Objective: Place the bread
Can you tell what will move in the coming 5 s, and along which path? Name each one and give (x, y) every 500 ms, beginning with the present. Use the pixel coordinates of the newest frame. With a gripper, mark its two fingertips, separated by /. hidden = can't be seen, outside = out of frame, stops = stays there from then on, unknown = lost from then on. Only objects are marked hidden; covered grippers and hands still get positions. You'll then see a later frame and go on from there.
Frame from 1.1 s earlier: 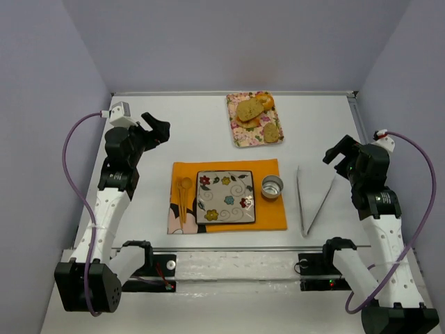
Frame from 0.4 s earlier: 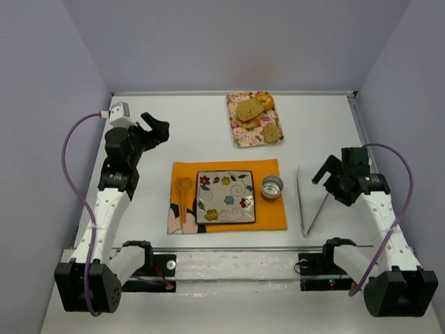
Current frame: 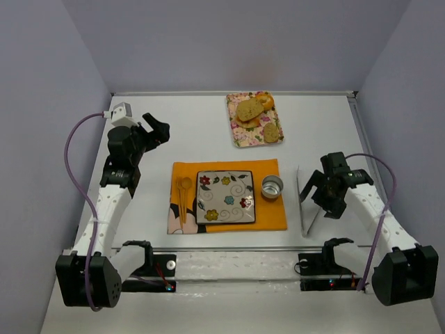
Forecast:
metal tongs: (312, 202) (312, 201) (311, 198) (312, 193) (309, 173) (302, 141) (293, 141) (290, 143) (284, 144) (259, 160) (259, 190)
small bread slice: (271, 133) (271, 133) (271, 133) (271, 133) (271, 133) (271, 133) (271, 133) (271, 133) (267, 132) (227, 143) (225, 187)
robot's left gripper: (148, 132)/(168, 124) (147, 133)/(167, 125) (142, 134)/(163, 125) (135, 132)/(156, 123) stops
robot's right gripper: (303, 201)/(325, 215) (299, 212)/(322, 223) (297, 200)/(319, 210) (299, 195)/(318, 205) (308, 192)/(315, 196) (299, 143)/(306, 145) (287, 145)/(296, 147) (285, 147)/(294, 149) (284, 146)/(288, 147) (255, 172)/(259, 170) (252, 202)/(261, 199)

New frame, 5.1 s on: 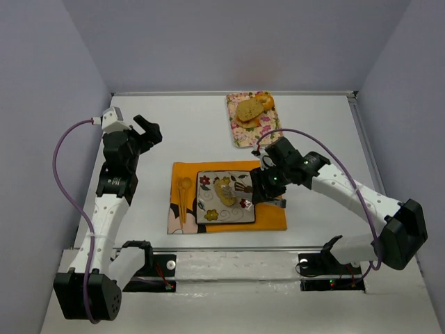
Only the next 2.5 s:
metal tongs: (259, 193) (260, 178) (287, 143) (317, 145) (313, 156) (313, 156)
robot's right gripper: (252, 203)/(261, 199) (251, 185)/(258, 182) (289, 141)/(298, 142) (308, 155)/(322, 160) (309, 150)/(330, 157) (332, 129)/(356, 142)

